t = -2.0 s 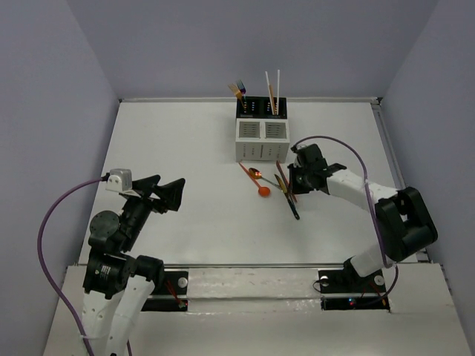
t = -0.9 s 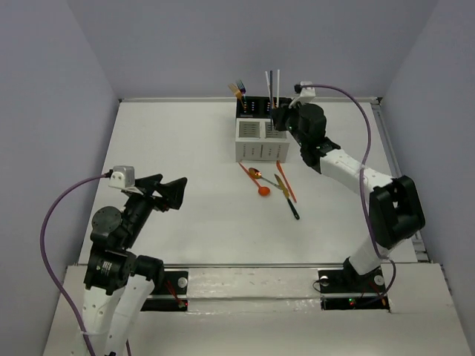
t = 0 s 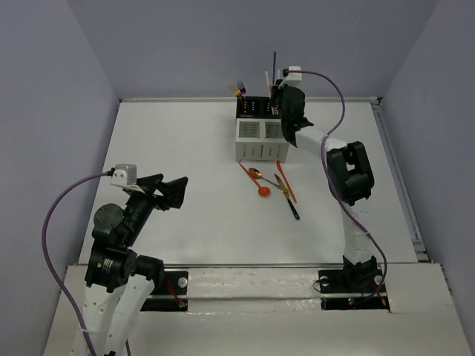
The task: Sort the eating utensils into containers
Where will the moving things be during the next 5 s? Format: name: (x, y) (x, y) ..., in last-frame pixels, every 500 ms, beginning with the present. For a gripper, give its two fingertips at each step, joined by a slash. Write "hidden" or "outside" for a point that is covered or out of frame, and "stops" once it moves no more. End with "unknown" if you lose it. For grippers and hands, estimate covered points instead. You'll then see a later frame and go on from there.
dark blue chopstick: (274, 82) (273, 91) (273, 95) stops
gold knife with dark handle: (287, 197) (287, 197) (287, 197) (287, 197) (287, 197) (287, 197) (286, 197) (289, 195) (280, 157) (272, 108) (276, 102)
right gripper: (272, 105)/(275, 102) (272, 111)/(275, 108) (279, 109)/(278, 95) (281, 158)/(278, 147) (287, 189)/(285, 181) (287, 200)/(286, 191) (286, 205)/(291, 202) (287, 201)/(292, 200) (281, 173)/(281, 167) (269, 136)/(272, 133) (272, 127)/(275, 124)

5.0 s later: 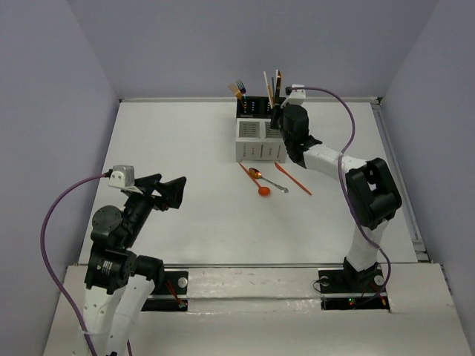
gold knife with dark handle: (276, 102) (274, 118) stops
orange plastic knife: (293, 179) (293, 179) (293, 179) (294, 178) (293, 180) (295, 187) (288, 161) (281, 108) (278, 106) (274, 111) (269, 120)
right gripper: (272, 127)/(275, 124) (274, 135)/(276, 131) (289, 162)/(292, 157) (289, 177)/(297, 175) (291, 180)/(296, 179) (294, 187)/(297, 184) (288, 163)/(287, 159) (281, 114)/(281, 109) (277, 114)/(276, 108) (277, 124)/(274, 117) (281, 152)/(275, 137)

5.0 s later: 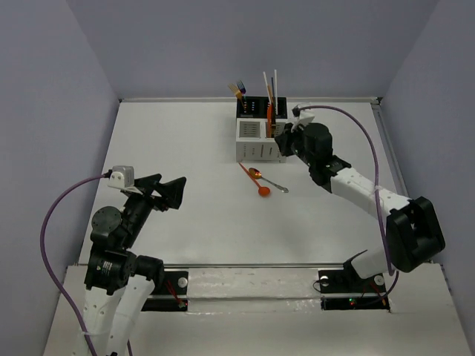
shiny metal spoon: (268, 180) (268, 180) (266, 177) (267, 179) (269, 180) (274, 168) (256, 130) (245, 107) (249, 120) (252, 123) (252, 123)
right gripper: (281, 154)/(275, 139) (275, 187)/(281, 182) (265, 185)/(269, 179) (266, 183)/(270, 179) (268, 182)/(271, 179) (274, 172)/(272, 165) (256, 141)/(257, 136) (243, 121)/(246, 119) (244, 140)/(246, 136) (247, 178)/(239, 167) (246, 205)/(244, 200)

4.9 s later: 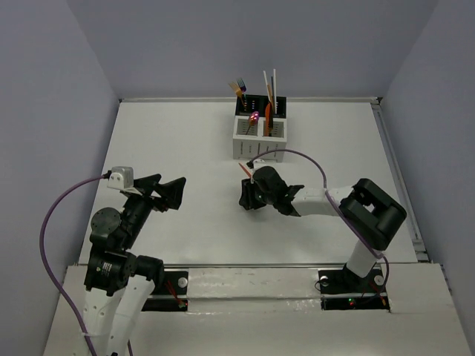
orange plastic spoon: (255, 180) (260, 176) (264, 171) (264, 169) (264, 169) (264, 169) (266, 172) (268, 175) (268, 175) (267, 175) (275, 180)
right gripper: (245, 209)/(240, 202) (250, 194)/(256, 192) (253, 180)/(265, 182) (256, 175)/(263, 176) (254, 175)/(259, 173) (249, 172)/(252, 170) (246, 183)/(249, 178) (259, 194)/(257, 185) (255, 185)/(262, 183) (258, 179)/(265, 180) (269, 185)/(275, 186)

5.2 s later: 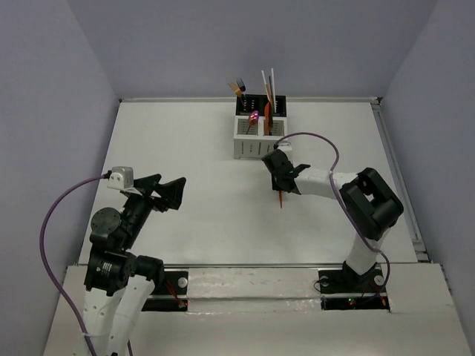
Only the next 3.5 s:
orange plastic spoon: (280, 183) (278, 178) (265, 151) (245, 110) (244, 112) (243, 118) stops
right gripper: (275, 189)/(282, 190) (275, 179)/(280, 178) (265, 155)/(268, 152) (245, 122)/(248, 119) (242, 119)/(248, 118) (248, 116)/(250, 104) (280, 131)/(275, 105) (306, 154)/(301, 125)

